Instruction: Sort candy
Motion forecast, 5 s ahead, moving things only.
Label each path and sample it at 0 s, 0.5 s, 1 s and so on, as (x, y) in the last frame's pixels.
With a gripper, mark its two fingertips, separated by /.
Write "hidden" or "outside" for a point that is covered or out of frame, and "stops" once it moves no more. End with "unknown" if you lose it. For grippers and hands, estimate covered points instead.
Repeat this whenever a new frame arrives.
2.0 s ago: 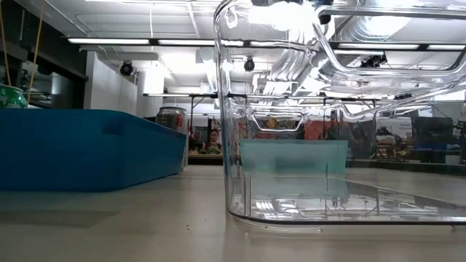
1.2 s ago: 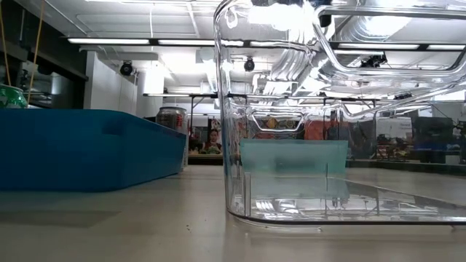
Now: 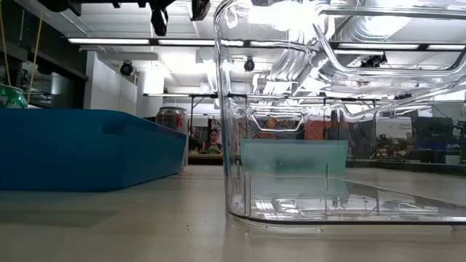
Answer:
dark wrapped candy: (199, 10) (242, 39) (270, 100) (256, 155) (264, 163) stops
robot's left gripper: outside (240, 17)/(240, 17) (270, 86)/(270, 86) (256, 133)/(256, 133) (263, 130)/(266, 128) (261, 93)/(271, 81) outside outside outside outside outside

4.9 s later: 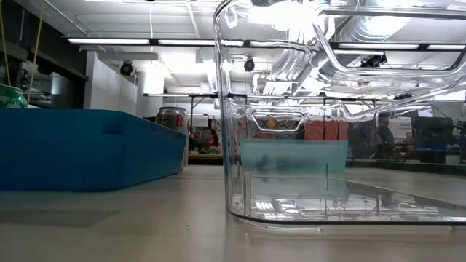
robot's right gripper: outside outside outside outside outside outside (294, 33)/(294, 33) (311, 116)/(313, 116) (308, 139)/(312, 139) (301, 120)/(313, 122) outside/(277, 16)

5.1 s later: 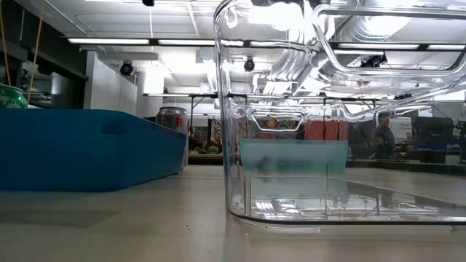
blue plastic tray: (84, 149) (84, 149) (84, 149) (84, 149) (96, 150) stops
brown wrapped candy: hidden hidden hidden hidden hidden hidden hidden hidden (209, 6) (238, 43) (267, 80)
robot's left gripper: outside outside outside outside outside outside outside outside outside outside (263, 65)/(263, 65)

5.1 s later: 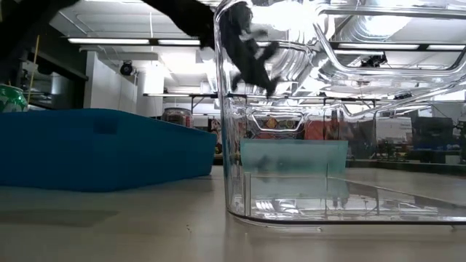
brown wrapped candy: (272, 87) (272, 155) (280, 160) stops
robot's left gripper: (270, 80)/(270, 80) (270, 140)/(270, 140) (263, 133)/(275, 128) (250, 33)/(261, 21) outside outside outside outside outside outside outside
robot's right gripper: outside outside outside outside outside outside outside outside outside (424, 14)/(424, 15) (251, 39)/(251, 39)

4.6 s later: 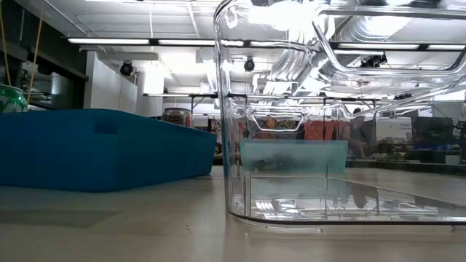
robot's left gripper: outside outside outside outside outside outside (121, 51)/(134, 47) (66, 132)/(82, 133) (56, 157)/(72, 159) (97, 124)/(98, 124) outside
robot's right gripper: (379, 10)/(379, 11) (219, 43)/(219, 43) (158, 92)/(159, 92) (149, 83)/(155, 90) (211, 50)/(214, 62) (301, 36)/(305, 54) (308, 29)/(312, 50) (308, 29)/(312, 50) (308, 29)/(312, 50) (307, 31)/(312, 51) (304, 27)/(310, 48)

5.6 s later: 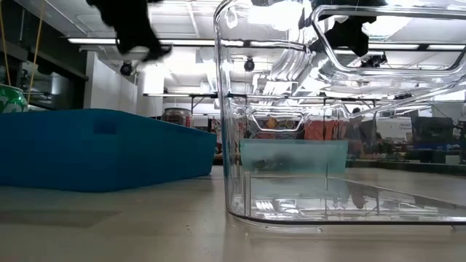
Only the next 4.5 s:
robot's left gripper: (164, 40)/(164, 40) (146, 138)/(146, 138) (146, 157)/(145, 157) (155, 107)/(149, 102) outside outside outside stops
robot's right gripper: (304, 26)/(309, 47) (304, 26)/(309, 47) (304, 26)/(309, 47) (304, 23)/(309, 45) outside outside outside outside outside outside

